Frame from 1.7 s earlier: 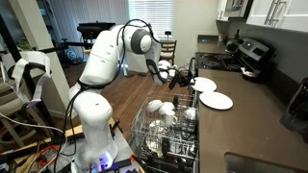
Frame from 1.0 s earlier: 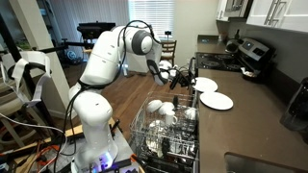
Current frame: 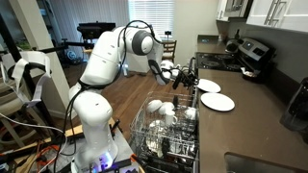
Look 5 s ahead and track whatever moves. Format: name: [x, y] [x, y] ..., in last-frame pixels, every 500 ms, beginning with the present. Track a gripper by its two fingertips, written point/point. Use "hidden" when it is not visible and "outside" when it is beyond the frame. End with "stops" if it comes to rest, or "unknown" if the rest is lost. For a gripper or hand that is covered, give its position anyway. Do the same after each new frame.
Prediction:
gripper: [199, 82]/[198, 85] [200, 82]/[197, 86] [199, 81]/[195, 87] [198, 80]/[193, 86] [197, 78]/[191, 84] [194, 75]/[188, 82] [188, 76]/[182, 82] [186, 76]/[179, 83] [187, 78]/[180, 84] stops

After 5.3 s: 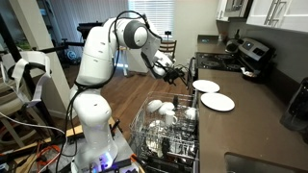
gripper: [185, 80]/[177, 85] [187, 82]/[178, 87] [188, 82]/[179, 87] [188, 83]/[178, 87] [188, 84]/[178, 88] [190, 85]/[180, 90] [191, 86]/[182, 90] [193, 86]/[184, 90] [196, 86]/[187, 91] stops

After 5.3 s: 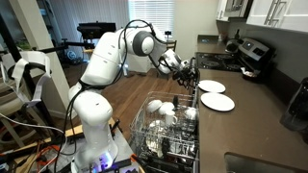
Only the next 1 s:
gripper: [196, 83]/[187, 88] [190, 77]/[181, 82] [186, 71]/[177, 76]

